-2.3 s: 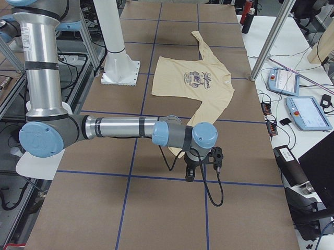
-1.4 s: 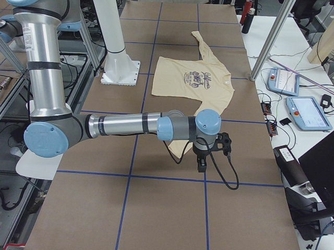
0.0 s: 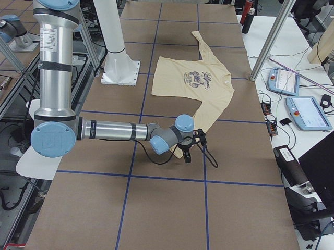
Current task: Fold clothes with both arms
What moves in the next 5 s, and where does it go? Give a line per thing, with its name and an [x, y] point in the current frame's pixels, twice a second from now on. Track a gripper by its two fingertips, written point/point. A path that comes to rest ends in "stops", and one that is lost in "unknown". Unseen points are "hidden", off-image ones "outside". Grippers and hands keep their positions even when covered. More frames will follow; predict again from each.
yellow long-sleeve shirt: [197, 86] [197, 86] [197, 86] [197, 86] [197, 86] [197, 86] [197, 86] [197, 84] [197, 82] [196, 81] [196, 79]
robot's right gripper: [183, 146]/[187, 160] [178, 144]/[182, 158] [176, 145]/[180, 158] [175, 147]/[179, 160] [176, 148]/[178, 159] [178, 150]/[179, 153] [180, 147]/[180, 148] [184, 137]/[184, 137] [200, 104]/[200, 104] [209, 71]/[209, 71] [211, 54]/[211, 55]

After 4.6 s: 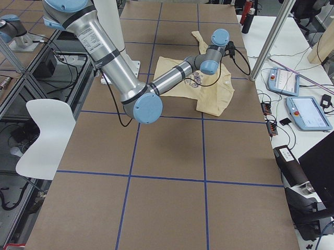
robot's left gripper: outside outside outside outside outside [200, 6]/[199, 11] [196, 21]/[197, 25] [197, 28]/[198, 33] [196, 30]/[197, 34] [196, 31]/[197, 35] [195, 32]/[196, 36]
robot's right gripper: [211, 64]/[211, 64] [209, 56]/[209, 56] [205, 61]/[205, 62] [205, 53]/[206, 58] [206, 49]/[207, 59] [206, 54]/[206, 63] [205, 63]/[205, 72] [204, 66]/[204, 76] stops

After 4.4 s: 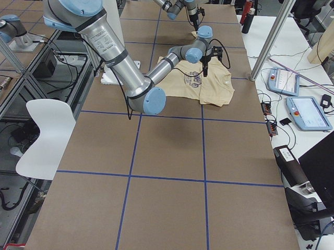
robot's left gripper: [196, 30]/[197, 35] [195, 32]/[196, 36] [195, 34]/[195, 36] [195, 34]/[195, 34] [199, 29]/[199, 29] [208, 29]/[209, 29] [213, 42]/[213, 42] [208, 64]/[209, 64] [205, 75]/[205, 75] [200, 76]/[202, 75] [197, 72]/[198, 71]
robot's right gripper: [205, 66]/[205, 76] [205, 66]/[205, 77] [205, 67]/[206, 77] [206, 70]/[206, 80] [199, 81]/[200, 92] [188, 97]/[191, 107] [183, 101]/[186, 112] [183, 102]/[186, 113] [184, 102]/[186, 113] [184, 100]/[186, 111] [186, 90]/[187, 101]

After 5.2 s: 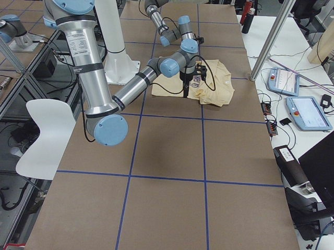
robot's left gripper: [193, 67]/[195, 67] [183, 50]/[185, 50] [181, 45]/[183, 45] [181, 44]/[182, 45] [181, 44]/[182, 44] [181, 43]/[182, 44] [181, 43]/[182, 43] [181, 43]/[182, 43] [174, 46]/[175, 48] [163, 52]/[164, 56] [161, 55]/[162, 59]
robot's right gripper: [185, 85]/[185, 97] [174, 79]/[172, 90] [161, 84]/[159, 94] [157, 88]/[155, 96] [156, 90]/[155, 96] [155, 91]/[154, 96] [155, 92]/[154, 96] [154, 90]/[154, 90] [154, 84]/[154, 84] [157, 83]/[157, 83] [158, 83]/[158, 83]

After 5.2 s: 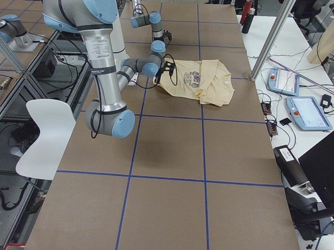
yellow long-sleeve shirt: [195, 80] [195, 80] [195, 80] [195, 80] [195, 80] [195, 80] [195, 80] [192, 79] [190, 78] [186, 77] [180, 77]
robot's left gripper: [161, 55]/[162, 60] [161, 56]/[162, 60] [161, 57]/[162, 60] [161, 57]/[162, 60] [161, 57]/[162, 60] [161, 57]/[162, 60] [161, 59]/[161, 60] [161, 59]/[161, 59] [159, 53]/[159, 53] [146, 52]/[146, 52] [143, 46]/[143, 46]
robot's right gripper: [158, 83]/[158, 83] [159, 83]/[159, 83] [160, 83]/[160, 83] [160, 83]/[160, 83] [160, 83]/[160, 84] [160, 84]/[160, 84] [160, 84]/[160, 84] [160, 84]/[160, 85] [157, 84]/[157, 84] [143, 86]/[143, 87] [145, 85]/[145, 85]

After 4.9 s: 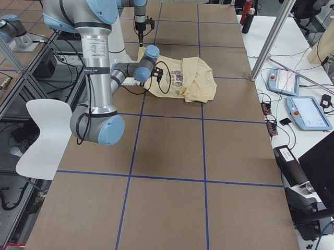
yellow long-sleeve shirt: [179, 77] [185, 77] [190, 78] [195, 79] stops
robot's left gripper: [141, 47]/[141, 47] [158, 42]/[158, 42] [184, 38]/[184, 38] [199, 47]/[199, 47] [202, 52]/[202, 53] [202, 54]/[202, 54] [203, 53]/[203, 53] [202, 53]/[202, 53] [201, 50]/[202, 52] [199, 44]/[200, 48] [198, 42]/[199, 46]
robot's right gripper: [141, 86]/[141, 86] [167, 81]/[167, 81] [194, 80]/[194, 80] [206, 83]/[206, 83] [211, 89]/[211, 90] [212, 91]/[212, 91] [212, 92]/[212, 92] [210, 88]/[210, 88] [210, 87]/[209, 91] [205, 85]/[204, 96] [191, 84]/[187, 95]

